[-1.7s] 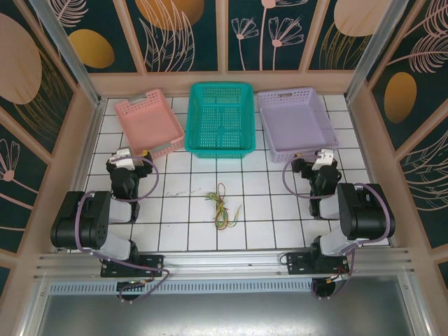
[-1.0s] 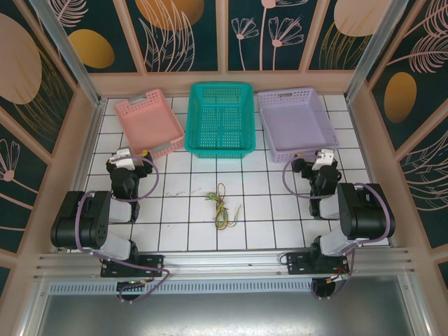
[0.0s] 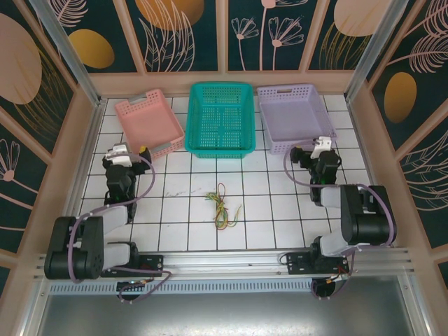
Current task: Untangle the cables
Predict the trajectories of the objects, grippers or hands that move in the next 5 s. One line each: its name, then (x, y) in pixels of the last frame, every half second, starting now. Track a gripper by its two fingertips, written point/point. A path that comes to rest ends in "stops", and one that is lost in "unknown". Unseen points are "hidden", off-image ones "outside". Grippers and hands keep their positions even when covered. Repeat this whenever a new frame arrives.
tangled multicolored cables: (222, 208) (222, 208) (222, 208) (222, 208) (222, 208) (222, 208) (222, 208) (220, 209) (223, 193) (230, 165) (234, 148)
robot's left gripper: (115, 152)/(141, 147) (111, 159)/(136, 152) (106, 149)/(131, 141) (114, 131)/(129, 113) (153, 151)/(168, 133) (199, 195)/(215, 176) (214, 204)/(231, 187) (215, 202)/(221, 196) (222, 182)/(223, 181) (226, 135)/(227, 134) (228, 137)/(229, 136)
robot's right gripper: (298, 145)/(321, 147) (300, 155)/(324, 158) (314, 136)/(339, 144) (310, 121)/(327, 134) (260, 146)/(278, 148) (239, 191)/(255, 186) (240, 189)/(255, 184) (241, 189)/(256, 184) (241, 189)/(255, 183) (243, 166)/(263, 155) (232, 159)/(254, 146)

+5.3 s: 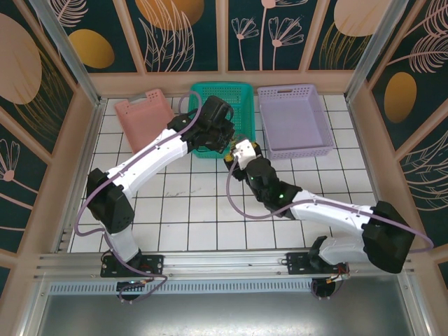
tangled multicolored cables: (234, 147) (240, 141) (232, 130) (233, 128) (234, 127) (240, 125) (244, 123) (240, 122) (234, 115) (231, 117) (230, 114)
robot's left gripper: (229, 137)/(230, 135) (231, 129)/(232, 128) (227, 113)/(228, 112) (226, 116)/(227, 114) (227, 117)/(228, 115) (235, 111)/(236, 110) (240, 110)/(241, 109) (237, 110)/(239, 109) (219, 96)/(220, 94) (219, 112)/(220, 110) (218, 107)/(219, 105)
robot's right gripper: (230, 154)/(247, 145) (241, 141)/(242, 141) (248, 146)/(250, 145) (229, 144)/(248, 134) (235, 131)/(243, 129) (238, 134)/(240, 133) (240, 140)/(240, 140) (239, 141)/(241, 140) (230, 137)/(248, 130) (227, 121)/(253, 115) (229, 112)/(244, 108)

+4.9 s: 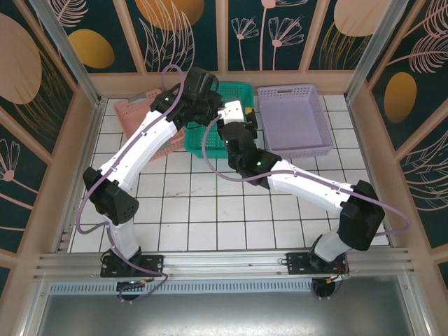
tangled multicolored cables: (230, 114) (232, 113) (235, 117) (237, 122) (237, 121) (234, 116) (236, 115) (232, 119) (232, 122) stops
robot's left gripper: (218, 109)/(218, 107) (221, 104)/(222, 102) (229, 110)/(230, 109) (230, 107)/(232, 106) (232, 109)/(233, 108) (224, 108)/(235, 92) (218, 110)/(231, 91) (221, 119)/(234, 102) (224, 122)/(228, 117) (227, 113)/(228, 111) (229, 105)/(230, 104)
robot's right gripper: (229, 114)/(247, 110) (234, 109)/(235, 109) (235, 118)/(245, 117) (230, 120)/(233, 121) (229, 125)/(230, 126) (234, 127)/(236, 126) (247, 125)/(250, 123) (240, 123)/(242, 120) (238, 125)/(239, 123) (234, 127)/(237, 125) (230, 129)/(231, 129)

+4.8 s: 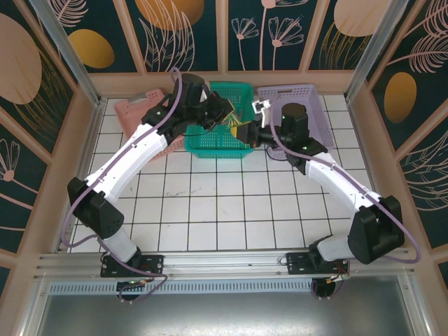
tangled multicolored cables: (235, 123) (235, 121) (234, 120) (236, 121) (237, 123) (240, 121) (243, 122) (243, 125) (248, 127) (255, 130) (259, 143)
robot's left gripper: (229, 109)/(231, 108) (226, 108)/(227, 107) (223, 102)/(224, 101) (222, 103)/(223, 102) (213, 106)/(226, 97) (226, 119)/(229, 107) (227, 123)/(232, 112) (235, 123)/(239, 113) (237, 120)/(237, 120) (219, 128)/(220, 128) (206, 129)/(207, 128)
robot's right gripper: (231, 130)/(233, 129) (229, 132)/(229, 132) (235, 128)/(241, 128) (235, 129)/(236, 129) (242, 134)/(242, 134) (242, 130)/(242, 130) (245, 127)/(245, 128) (244, 125)/(244, 126) (245, 129)/(245, 129) (258, 127)/(258, 127) (263, 133)/(263, 133)

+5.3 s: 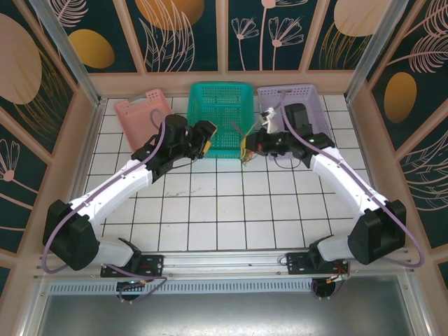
tangled multicolored cables: (246, 148) (218, 180) (236, 188) (237, 188) (237, 189) (237, 190) (237, 191) (237, 190) (237, 189) (237, 188) (235, 186)
robot's left gripper: (209, 142)/(214, 129) (191, 170)/(195, 153) (198, 193)/(203, 175) (210, 194)/(215, 179) (212, 184)/(218, 172) (194, 185)/(199, 173) (194, 186)/(199, 176) (212, 172)/(214, 163) (212, 175)/(214, 169) (212, 173)/(212, 173) (207, 174)/(208, 173)
robot's right gripper: (242, 145)/(243, 146) (222, 164)/(222, 164) (247, 182)/(250, 183) (251, 174)/(259, 175) (240, 188)/(250, 188) (220, 186)/(233, 181) (227, 189)/(229, 188) (228, 187)/(229, 185) stops

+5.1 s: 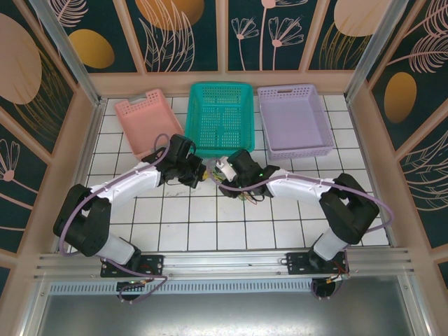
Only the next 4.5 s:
tangled multicolored cables: (234, 186) (229, 179) (234, 173) (233, 171) (232, 171) (232, 171) (234, 173) (236, 182) (244, 180) (249, 178)
robot's left gripper: (207, 173)/(207, 172) (205, 163)/(205, 163) (211, 155)/(212, 154) (214, 155)/(214, 154) (211, 156)/(211, 156) (196, 159)/(196, 158) (194, 161)/(194, 160) (192, 180)/(192, 179) (172, 179)/(172, 178) (154, 168)/(155, 167)
robot's right gripper: (223, 188)/(227, 183) (226, 191)/(235, 186) (219, 167)/(228, 167) (222, 162)/(230, 163) (227, 163)/(228, 163) (259, 163)/(259, 163) (262, 164)/(262, 164) (261, 177)/(261, 177) (295, 171)/(295, 171) (304, 172)/(304, 172)

